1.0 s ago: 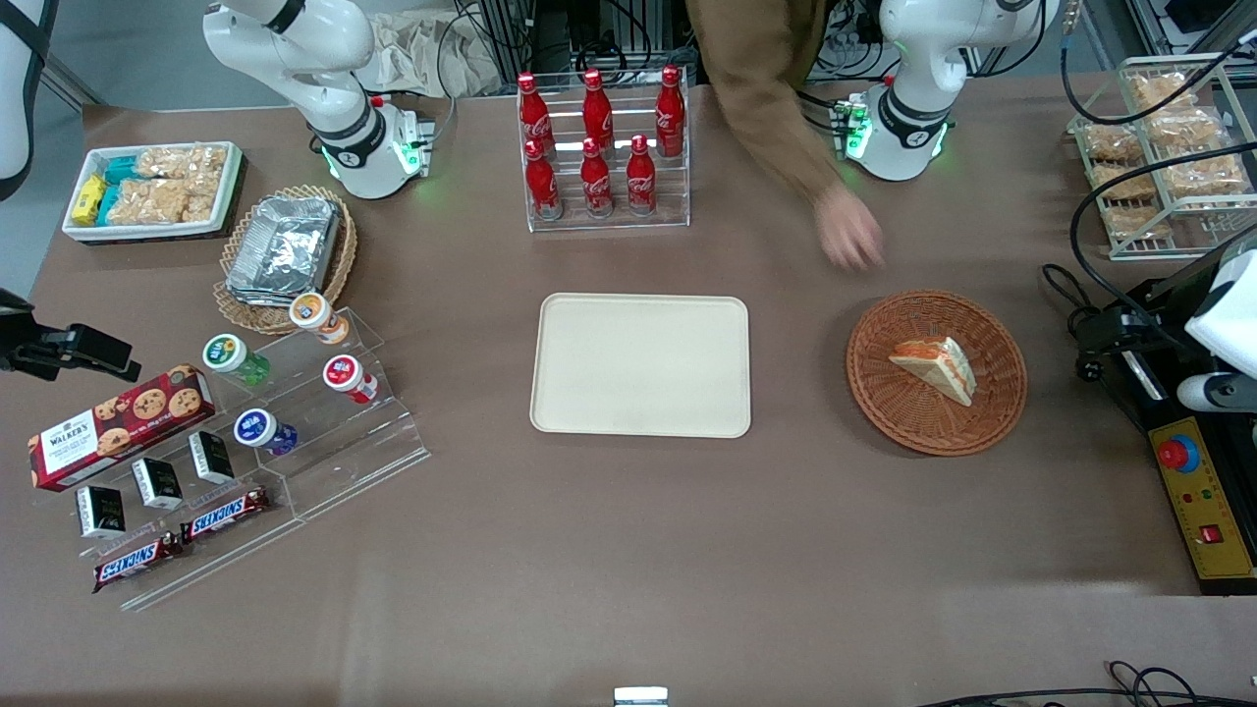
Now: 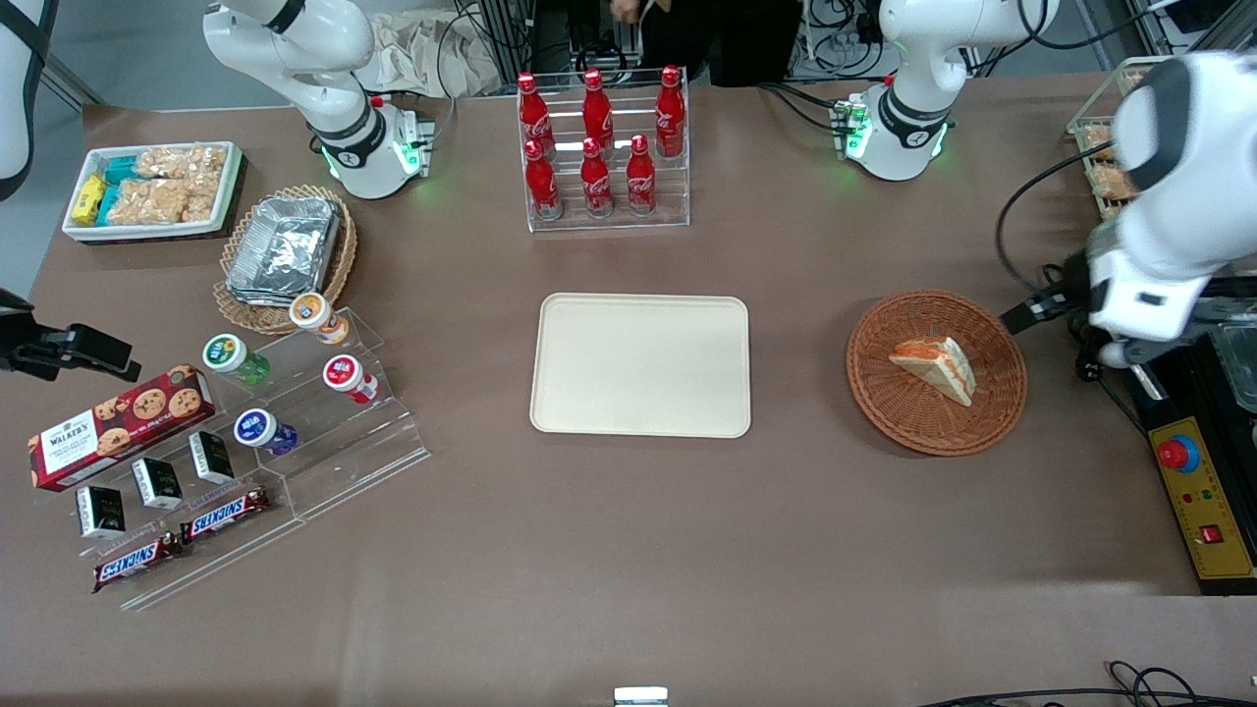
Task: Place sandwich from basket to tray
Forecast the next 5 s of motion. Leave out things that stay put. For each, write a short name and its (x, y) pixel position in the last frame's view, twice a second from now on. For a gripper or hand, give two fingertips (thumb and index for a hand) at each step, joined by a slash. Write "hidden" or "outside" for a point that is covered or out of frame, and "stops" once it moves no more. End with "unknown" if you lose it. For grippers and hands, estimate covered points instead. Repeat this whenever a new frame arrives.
wrapped triangular sandwich: (937, 365) (937, 365) (937, 365) (949, 368) (1023, 330) (866, 346) (810, 357) (754, 368) (717, 375) stops
human hand: (634, 16)/(625, 24) (568, 25)/(560, 39) (577, 32)/(566, 45) (642, 17)/(631, 27) (707, 5)/(697, 11) outside outside outside outside outside (736, 24)/(725, 37)
gripper: (1009, 329)/(1067, 299) (945, 360)/(980, 321) (924, 377)/(951, 339) (948, 365)/(960, 347) (1027, 323)/(1040, 309) (861, 323)/(875, 319) (728, 336)/(740, 335) (709, 350)/(721, 349) (729, 374)/(780, 366) (896, 396)/(971, 384) (1024, 376)/(1104, 375)

